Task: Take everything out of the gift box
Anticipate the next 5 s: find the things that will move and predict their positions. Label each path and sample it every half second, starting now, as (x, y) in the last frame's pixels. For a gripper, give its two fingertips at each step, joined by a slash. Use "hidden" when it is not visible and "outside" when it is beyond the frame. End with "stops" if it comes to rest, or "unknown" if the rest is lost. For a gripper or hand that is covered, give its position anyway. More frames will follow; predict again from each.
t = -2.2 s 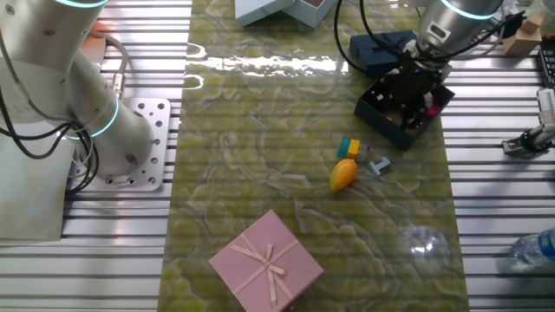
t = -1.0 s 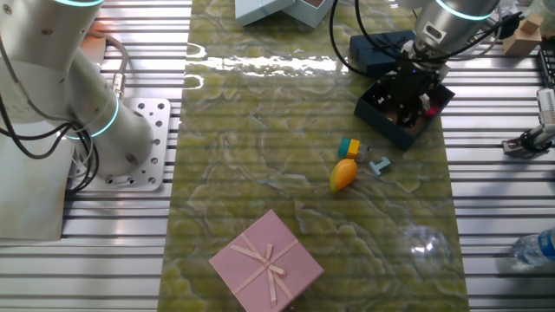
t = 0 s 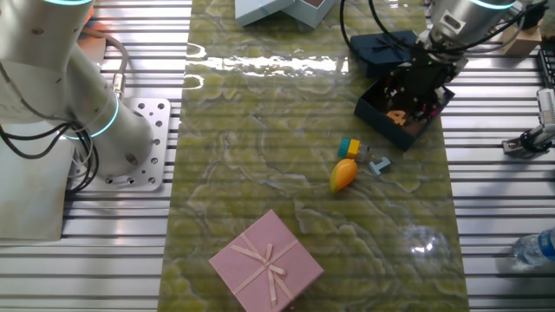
orange wooden number 4: (396, 117) (396, 114) (389, 118) (375, 126) (363, 132) (355, 131) (354, 128) (363, 129) stops
gripper: (391, 112)/(404, 123) (391, 107)/(404, 118) (383, 114)/(396, 127) (369, 123)/(380, 136) (358, 125)/(368, 139) (352, 124)/(359, 139) (350, 119)/(357, 134) (346, 118)/(355, 133) (348, 113)/(358, 127) (362, 107)/(375, 121) (372, 114)/(386, 126)

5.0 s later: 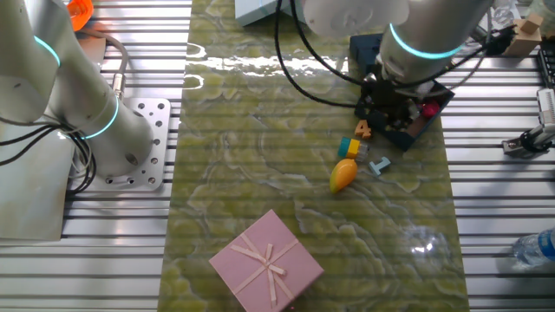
gripper: (372, 114)/(386, 126) (383, 113)/(398, 124) (394, 105)/(410, 114) (389, 95)/(414, 108) (387, 95)/(419, 112) (388, 94)/(413, 105) (387, 93)/(411, 101) (384, 92)/(417, 102) (385, 91)/(415, 100) stops

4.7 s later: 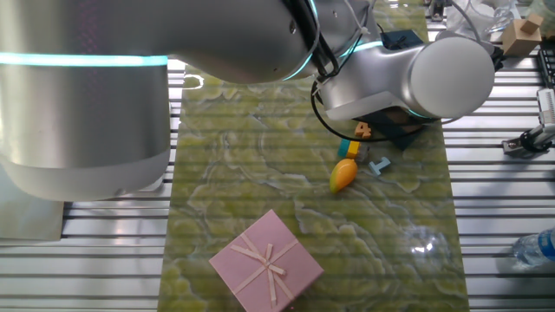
gripper: (388, 91)/(413, 98) (388, 90)/(413, 98) (388, 90)/(413, 98) (388, 90)/(413, 98) (389, 87)/(415, 94) (392, 90)/(418, 97) (395, 89)/(421, 96) (402, 91)/(428, 99) (403, 87)/(430, 95) (400, 86)/(434, 97) (398, 85)/(432, 95)

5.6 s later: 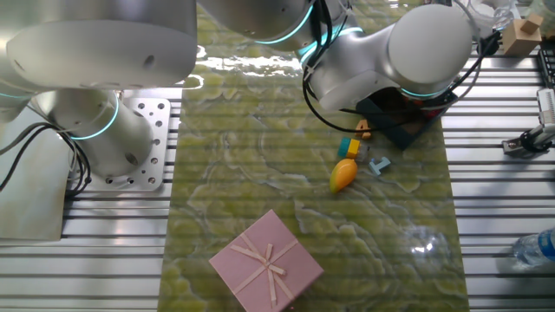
small orange basketball: (414, 94) (414, 93) (414, 92) (414, 92) (415, 93) (411, 92) (398, 93) (382, 96) (366, 104) (355, 109) (352, 111)
gripper: (403, 88)/(428, 97) (405, 88)/(426, 96) (406, 87)/(426, 94) (406, 89)/(427, 95) (406, 87)/(428, 93) (403, 86)/(426, 93) (391, 84)/(414, 93) (374, 87)/(395, 100) (358, 96)/(376, 111) (349, 102)/(364, 119) (349, 102)/(360, 121)

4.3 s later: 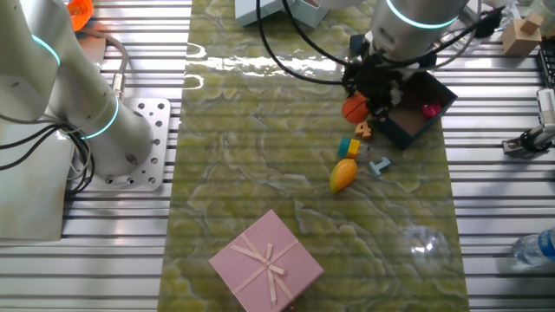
small orange basketball: (356, 108) (354, 110) (352, 112) (353, 111) (354, 111) (339, 114) (275, 110) (173, 88) (132, 40) (100, 1) (104, 1)
gripper: (350, 100)/(367, 117) (349, 102)/(362, 120) stops

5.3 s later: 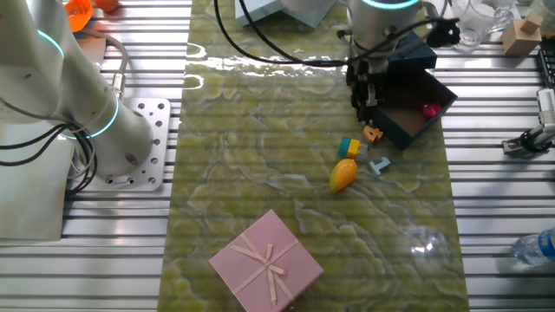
small orange basketball: (107, 1) (115, 1) (124, 1) (129, 1) (130, 1) (126, 1) (122, 1) (117, 1) (113, 1) stops
gripper: (356, 100)/(360, 123) (357, 106)/(359, 118) (360, 109)/(360, 109) (361, 106)/(361, 106) stops

